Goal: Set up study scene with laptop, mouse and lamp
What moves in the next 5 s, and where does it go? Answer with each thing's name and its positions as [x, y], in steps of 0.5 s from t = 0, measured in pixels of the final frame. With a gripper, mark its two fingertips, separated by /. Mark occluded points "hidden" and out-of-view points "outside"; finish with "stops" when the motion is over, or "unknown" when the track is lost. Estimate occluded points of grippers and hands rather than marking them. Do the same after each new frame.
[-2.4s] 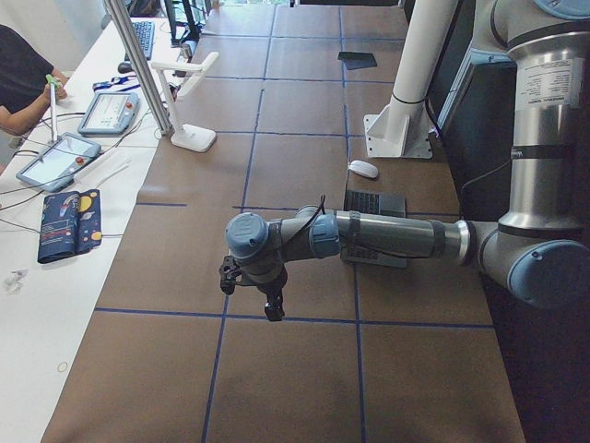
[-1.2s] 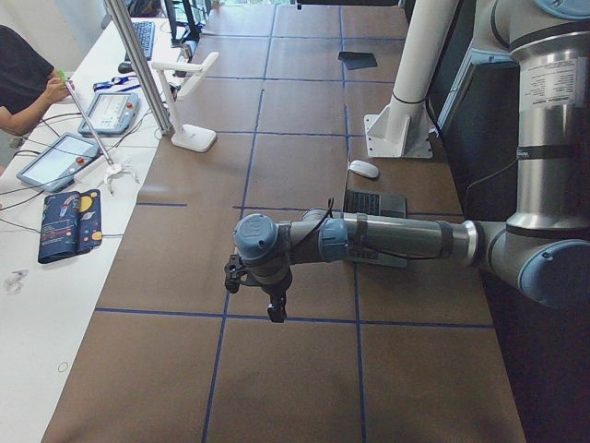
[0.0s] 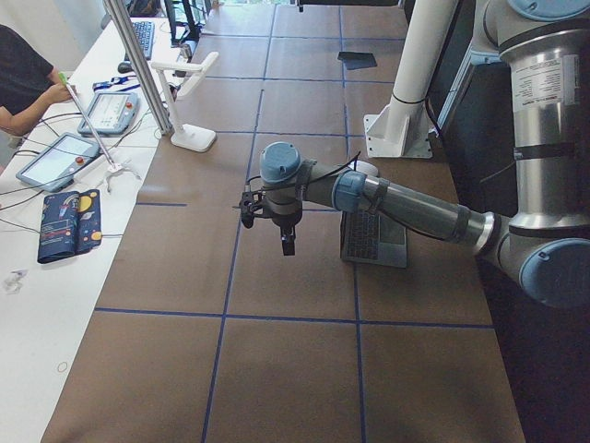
grey laptop: [370, 225] [370, 225] [370, 225] [370, 225] [370, 225] [370, 225] [369, 225] [368, 226] [367, 227] [329, 204] [292, 176]
robot's left gripper: [289, 253]/[288, 224] [315, 226]/[304, 201] [336, 195]/[316, 177] [349, 185]/[325, 174] [357, 186]/[332, 179] [359, 188]/[338, 183] [358, 191]/[341, 187] [354, 192]/[343, 190] [342, 186]/[340, 186] [313, 163]/[311, 163] [279, 135]/[277, 134]

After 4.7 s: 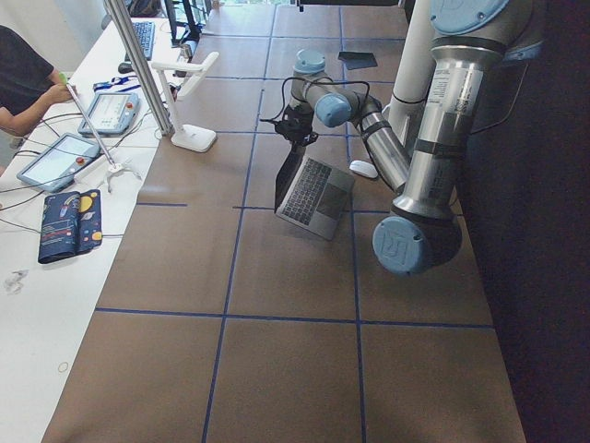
grey laptop: [312, 193] [283, 165] [266, 140] [264, 136] [262, 133] stops
robot's left gripper: [296, 152]/[295, 151] [268, 125]/[267, 124] [251, 98]/[250, 97] [248, 95]/[246, 95] [244, 97]/[243, 96] [243, 99]/[241, 99] [246, 99]/[235, 96] [246, 93]/[226, 85] [255, 91]/[236, 81] [259, 91]/[241, 80] [265, 104]/[247, 91]
robot's right gripper: [302, 13]/[299, 8] [302, 13]/[299, 8] [302, 13]/[299, 8] [302, 14]/[299, 8] [302, 14]/[299, 8] [302, 14]/[299, 9] [302, 14]/[299, 9] [300, 22]/[299, 17] [308, 32]/[310, 28] [324, 42]/[325, 36] [334, 47]/[336, 40]

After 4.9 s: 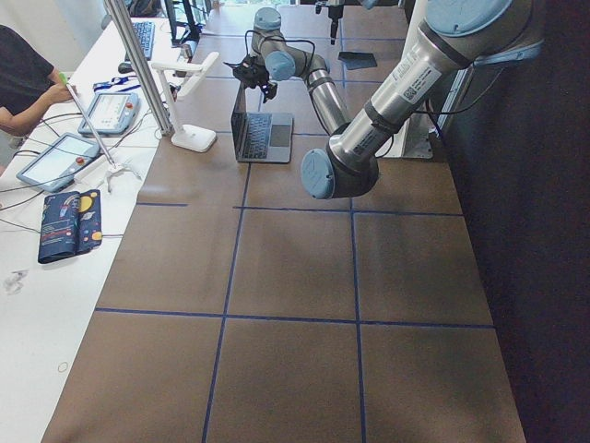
black mouse pad: [358, 60] [358, 60] [358, 60] [358, 60] [354, 62] [351, 64] [343, 68] [319, 76] [292, 84] [271, 89] [262, 90]
robot's left gripper: [264, 102]/[246, 89] [266, 110]/[248, 96] [268, 112]/[250, 98] [269, 111]/[251, 96] [269, 110]/[251, 96] [270, 112]/[252, 98] [276, 116]/[259, 101] [293, 123]/[276, 108] [306, 129]/[293, 112] [321, 143]/[314, 125] [342, 166]/[340, 149]
robot's right gripper: [332, 45]/[333, 39] [340, 54]/[342, 47] [344, 58]/[346, 51] [344, 58]/[346, 50] [345, 58]/[346, 54] [344, 58]/[344, 57] [331, 61]/[331, 61] [304, 66]/[305, 66] [273, 75]/[273, 75] [254, 78]/[254, 78] [252, 78]/[252, 78]

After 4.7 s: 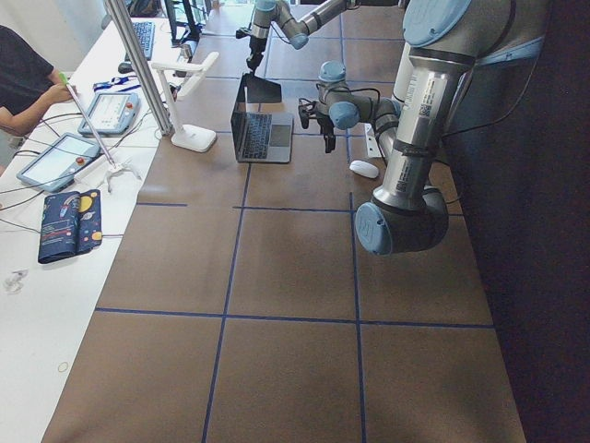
white computer mouse: [363, 169] [363, 169] [363, 169] [363, 169] [363, 169] [363, 169] [363, 169] [361, 164] [351, 143] [338, 125] [319, 112]
robot's left gripper: [328, 153]/[324, 135] [350, 168]/[348, 153] [359, 168]/[363, 153] [357, 168]/[367, 154] [355, 172]/[365, 158] [355, 174]/[366, 160] [358, 176]/[368, 162] [360, 175]/[367, 166] [353, 156]/[360, 147] [335, 132]/[341, 123] [316, 121]/[321, 111]
robot's right gripper: [252, 78]/[252, 78] [252, 79]/[252, 79] [247, 76]/[253, 72] [242, 54]/[252, 52] [242, 47]/[251, 46] [242, 46]/[251, 45] [242, 46]/[252, 45] [242, 45]/[252, 45] [248, 44]/[257, 43] [253, 44]/[262, 43] [258, 44]/[267, 43]

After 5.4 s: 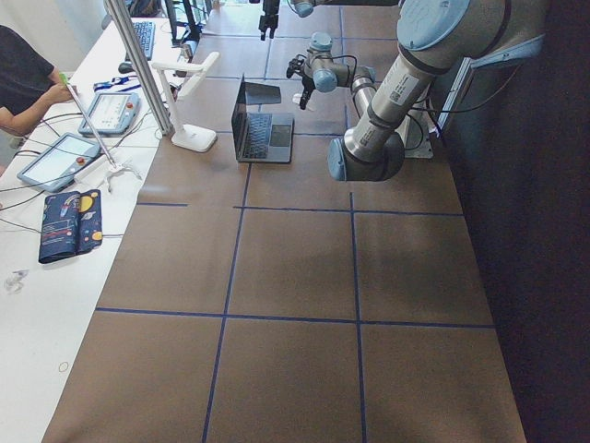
white computer mouse: [305, 101] [291, 94] [277, 88] [267, 85] [266, 89] [265, 92] stops
robot's left gripper: [301, 107]/[305, 98] [282, 93]/[285, 83] [270, 90]/[273, 81] [265, 92]/[268, 82] [263, 92]/[266, 81] [263, 90]/[266, 76] [263, 79]/[267, 64] [269, 64]/[273, 48] [279, 66]/[283, 49] [282, 85]/[285, 68] [279, 111]/[284, 93]
robot's right gripper: [263, 42]/[271, 40] [267, 40]/[275, 38] [269, 40]/[276, 37] [271, 41]/[279, 38] [273, 41]/[280, 38] [273, 41]/[280, 38] [272, 40]/[279, 38] [274, 36]/[281, 34] [277, 29]/[284, 27] [277, 26]/[283, 23] [279, 26]/[283, 21]

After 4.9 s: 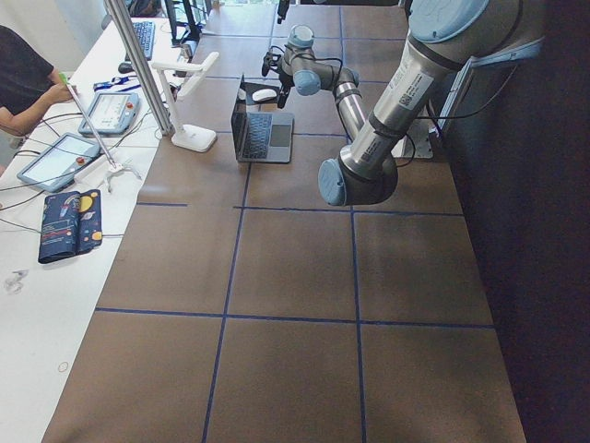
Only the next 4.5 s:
robot's left gripper: [280, 106]/[284, 88] [276, 128]/[282, 109] [271, 168]/[281, 148] [276, 225]/[288, 202] [288, 304]/[297, 273] [308, 329]/[312, 295] [322, 325]/[324, 291] [319, 317]/[322, 283] [317, 312]/[320, 278] [309, 306]/[314, 273]
robot's right gripper: [279, 25]/[283, 21] [282, 26]/[285, 21] [289, 20]/[289, 13] [295, 9]/[294, 1] stops

